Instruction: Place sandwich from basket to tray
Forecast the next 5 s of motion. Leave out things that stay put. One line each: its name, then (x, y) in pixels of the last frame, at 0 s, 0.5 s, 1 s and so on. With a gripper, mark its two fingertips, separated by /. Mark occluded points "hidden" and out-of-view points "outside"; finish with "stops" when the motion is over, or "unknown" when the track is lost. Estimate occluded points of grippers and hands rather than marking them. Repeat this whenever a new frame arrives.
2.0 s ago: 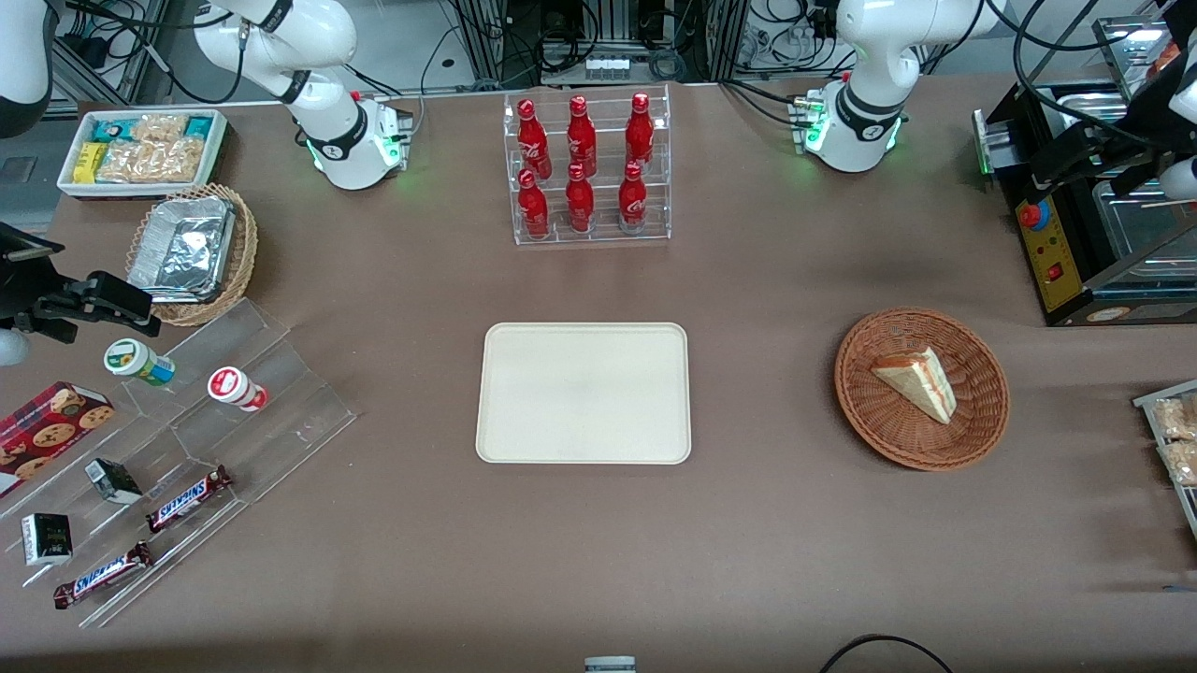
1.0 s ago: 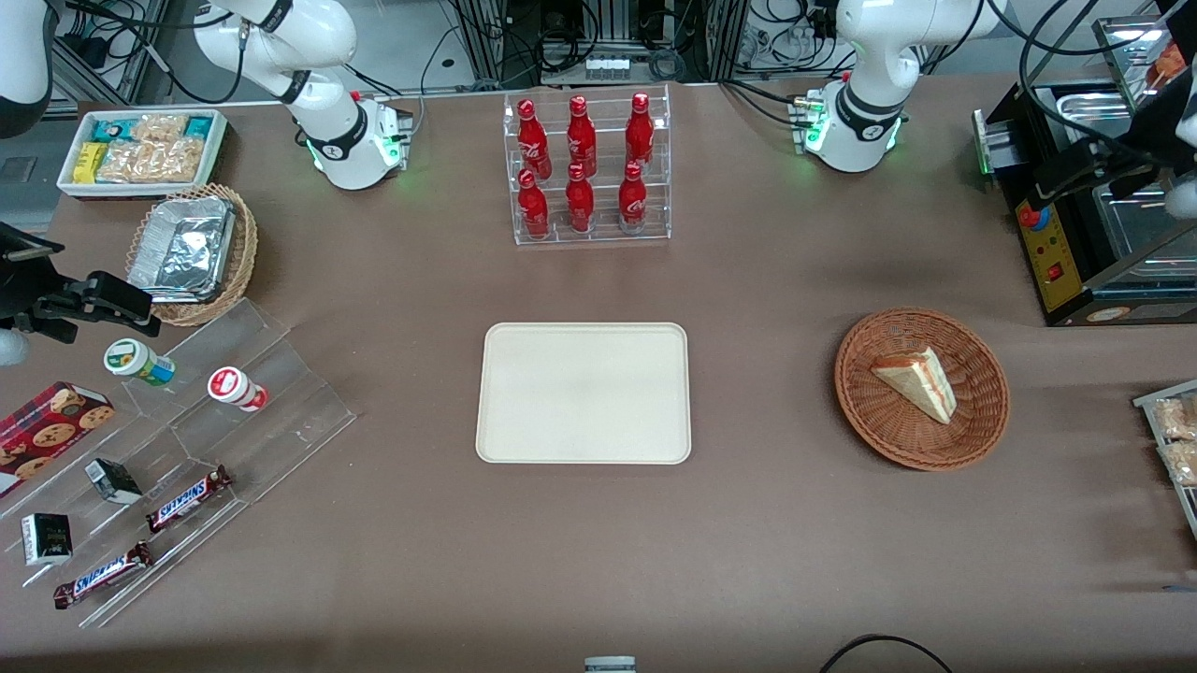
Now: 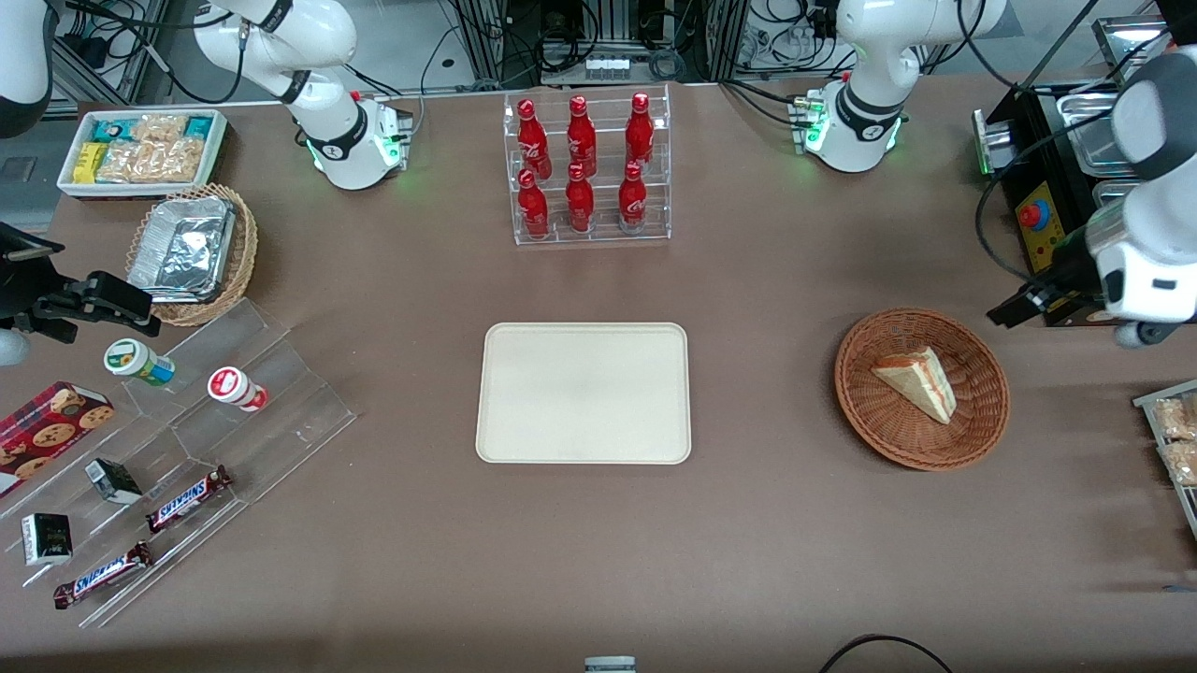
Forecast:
triangular sandwich: (918, 381) (918, 381) (918, 381) (918, 381) (918, 381) (918, 381) (918, 381) (918, 381) (920, 381) (932, 375) (910, 359)
gripper: (996, 316)/(1041, 278) (970, 356)/(1005, 314) (949, 369)/(977, 327) (942, 377)/(967, 334) (932, 382)/(954, 339) (918, 384)/(940, 342) (910, 387)/(932, 346) (908, 378)/(921, 356) (911, 374)/(919, 360) (923, 365)/(932, 351) (916, 335)/(929, 322)

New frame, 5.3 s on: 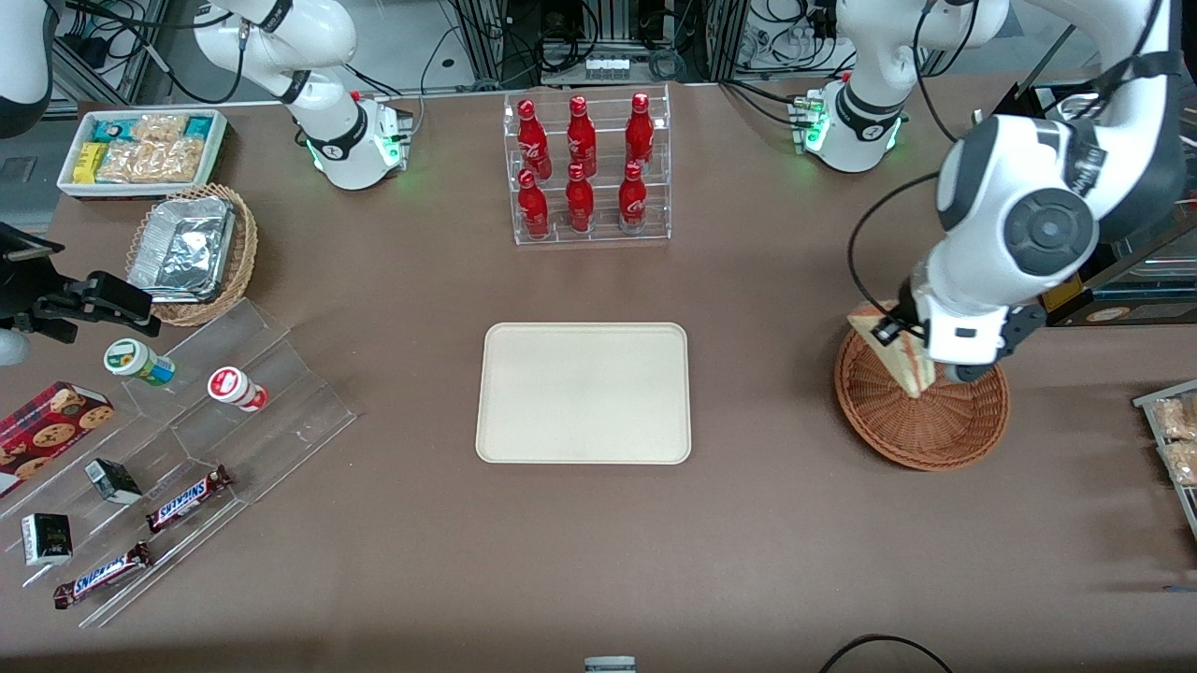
triangular sandwich: (896, 350) (826, 339) (745, 335) (687, 347) (659, 367) (647, 376) (636, 378) stops
gripper: (885, 327)/(900, 315) (815, 307)/(832, 297) (730, 288)/(748, 282) (666, 313)/(684, 309) (649, 337)/(665, 333) (635, 345)/(651, 343) (631, 354)/(646, 352) (629, 358)/(645, 356) (615, 358)/(655, 353) (612, 356)/(664, 347) (681, 317)/(741, 299)

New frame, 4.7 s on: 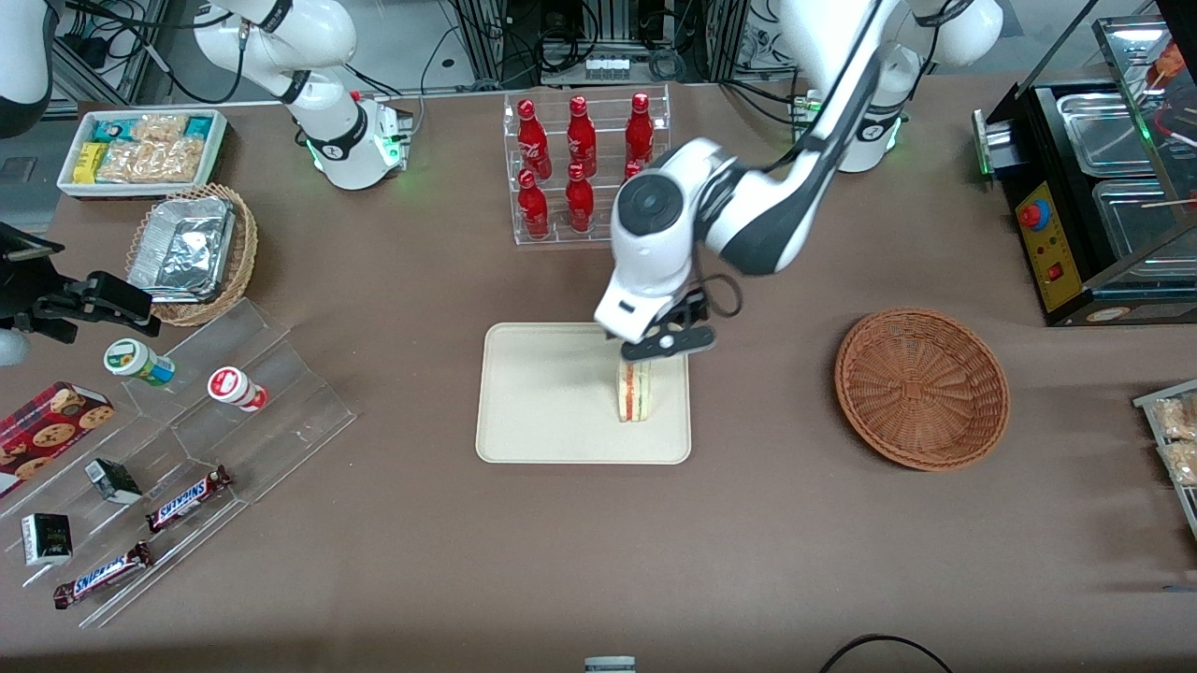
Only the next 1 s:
gripper: (630, 341)/(684, 329) (714, 309)/(775, 287) (804, 281)/(868, 253)

